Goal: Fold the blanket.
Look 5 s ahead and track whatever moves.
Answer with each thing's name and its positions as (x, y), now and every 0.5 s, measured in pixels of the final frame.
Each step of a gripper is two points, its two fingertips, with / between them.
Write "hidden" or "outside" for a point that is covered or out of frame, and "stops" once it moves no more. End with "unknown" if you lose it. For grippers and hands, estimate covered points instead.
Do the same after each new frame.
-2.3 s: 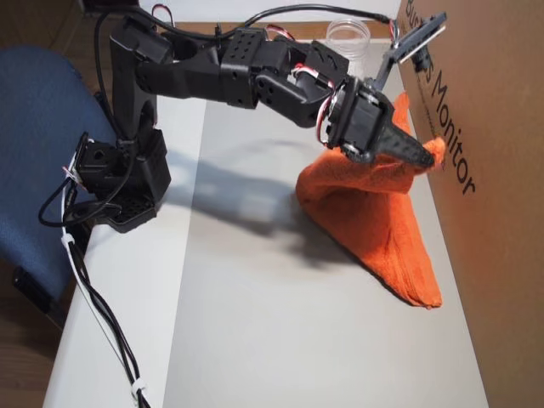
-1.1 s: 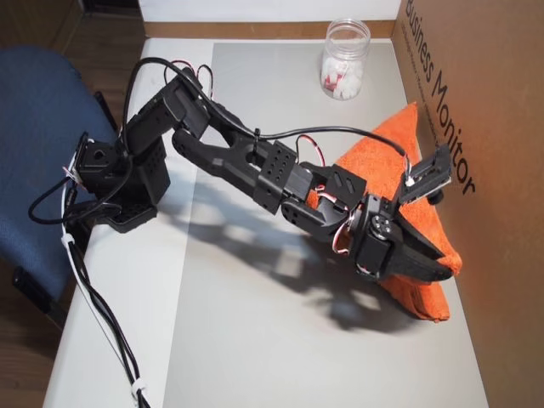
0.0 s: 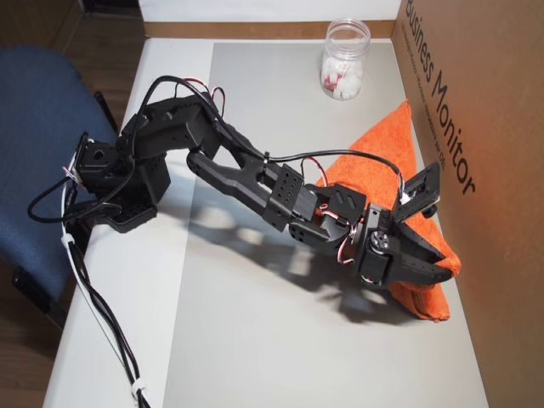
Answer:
black robot gripper: (452, 275)/(445, 258) (447, 267)/(442, 251) (448, 282)/(445, 251) (448, 263)/(444, 232) (436, 234)/(433, 217) (422, 214)/(421, 204) (408, 197)/(408, 190) (389, 194)/(390, 189) (382, 187)/(383, 182) (386, 170)/(386, 164) (389, 153)/(389, 147)

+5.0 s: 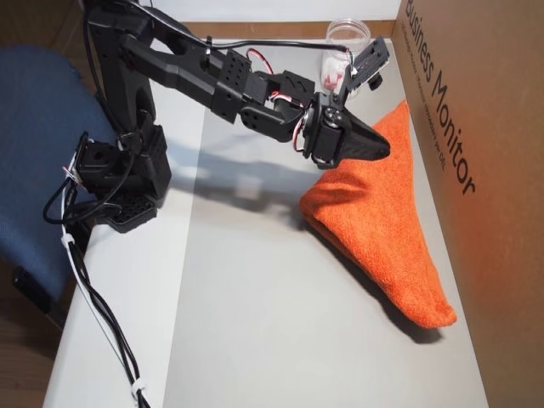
black robot gripper: (389, 153)/(389, 147) (364, 145)/(365, 139) (339, 135)/(340, 129) (308, 124)/(310, 119) (281, 123)/(283, 118) (264, 132)/(265, 127) (253, 146)/(255, 140) (246, 158)/(248, 153) (245, 169)/(247, 164) (242, 179)/(244, 173) (238, 183)/(240, 178)

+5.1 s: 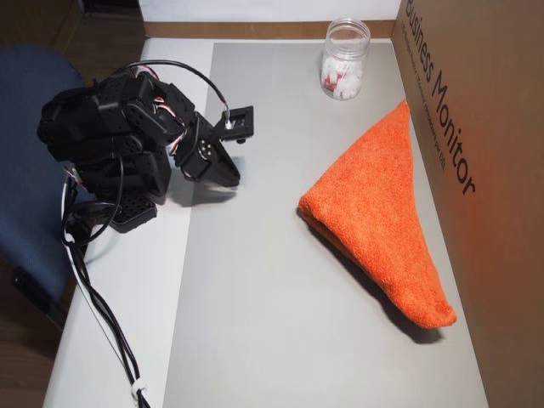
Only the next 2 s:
black robot gripper: (237, 184)/(240, 178) (221, 194)/(224, 188) stops

